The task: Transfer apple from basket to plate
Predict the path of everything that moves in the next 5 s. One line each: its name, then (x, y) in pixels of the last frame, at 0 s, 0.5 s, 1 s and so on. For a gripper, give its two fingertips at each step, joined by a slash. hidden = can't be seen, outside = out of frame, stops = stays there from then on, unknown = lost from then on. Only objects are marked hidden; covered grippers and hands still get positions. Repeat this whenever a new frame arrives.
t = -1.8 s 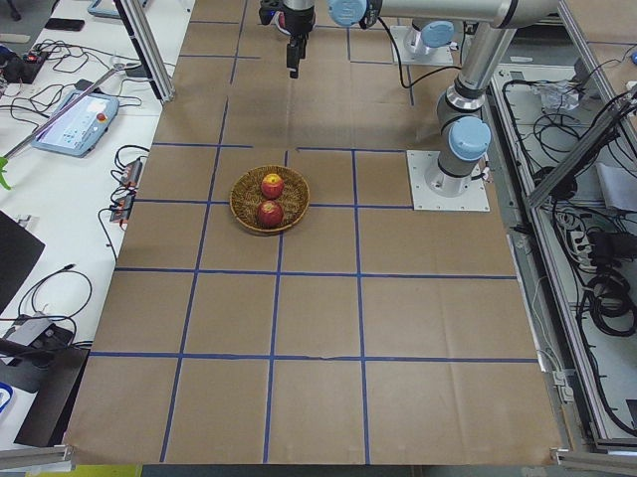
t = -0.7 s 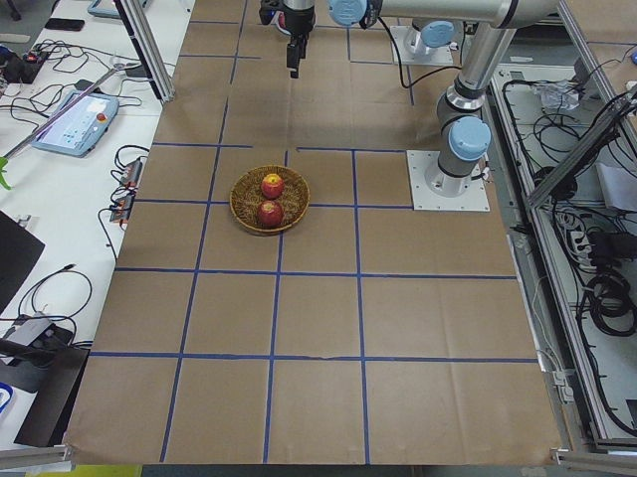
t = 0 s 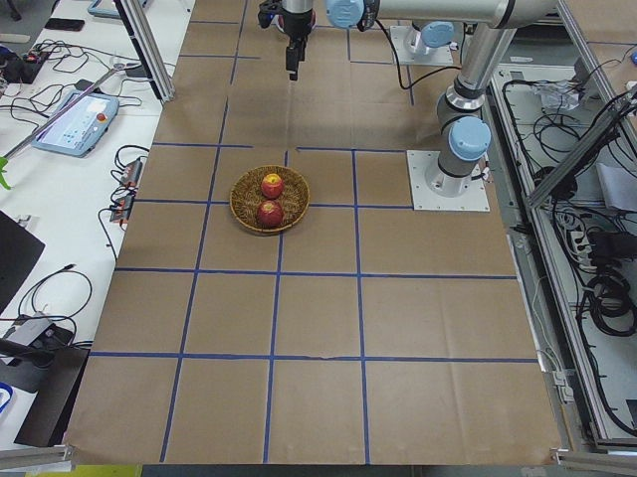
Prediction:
red apple with yellow top: (272, 186) (272, 186) (272, 186) (272, 186) (272, 186) (272, 186) (272, 186) (271, 158) (271, 124) (281, 101) (289, 89)
right gripper (nearer arm): (293, 81)/(295, 70) (285, 103)/(285, 92) (278, 126)/(274, 114) (273, 149)/(273, 137) (269, 173)/(275, 160) (266, 192)/(277, 179) (266, 191)/(277, 181) (266, 163)/(276, 153) (267, 129)/(275, 119) (278, 106)/(284, 97) (286, 94)/(291, 85)

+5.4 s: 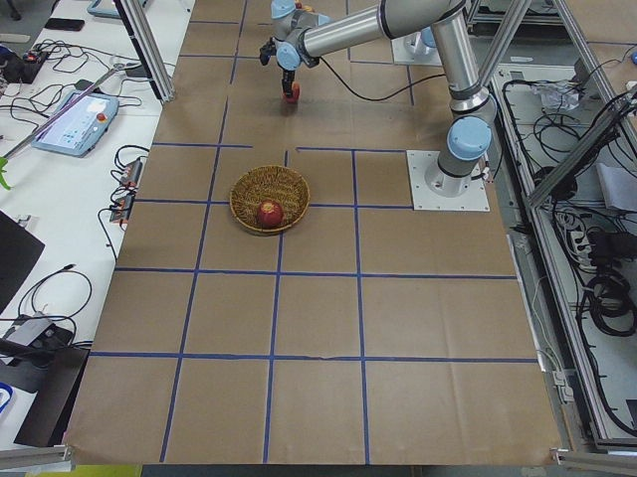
right gripper (nearer arm): (289, 96)/(293, 87) (286, 87)/(290, 77) (284, 77)/(288, 66) (294, 53)/(297, 42) (298, 55)/(299, 45) (300, 61)/(301, 50) stops
left gripper (farther arm): outside outside outside outside outside outside (282, 47)/(286, 37) (284, 65)/(288, 54) (286, 82)/(291, 72) (287, 96)/(292, 85) (286, 92)/(291, 83)

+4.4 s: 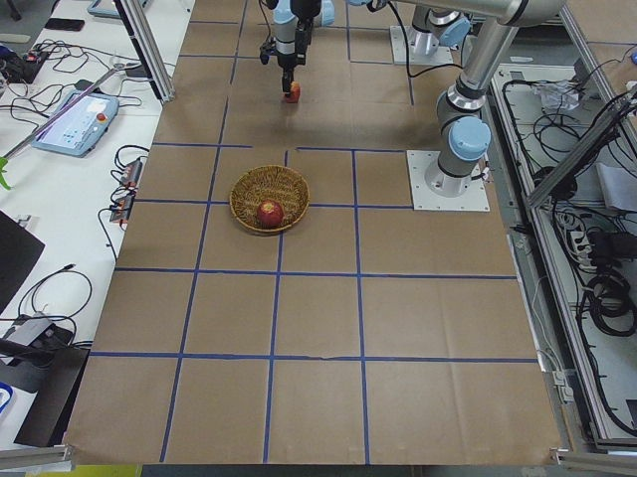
red apple with yellow top: (291, 91) (289, 88) (288, 77) (284, 47) (285, 30) (288, 21) (292, 13) (294, 11) (294, 14) stops
left gripper (farther arm): (288, 96)/(293, 85) (286, 93)/(291, 83) (285, 81)/(290, 73) (282, 52)/(286, 43) (283, 35)/(286, 26) (288, 26)/(289, 18) (292, 17)/(291, 9) (295, 13)/(293, 5) (295, 14)/(293, 4) (296, 14)/(294, 4) outside

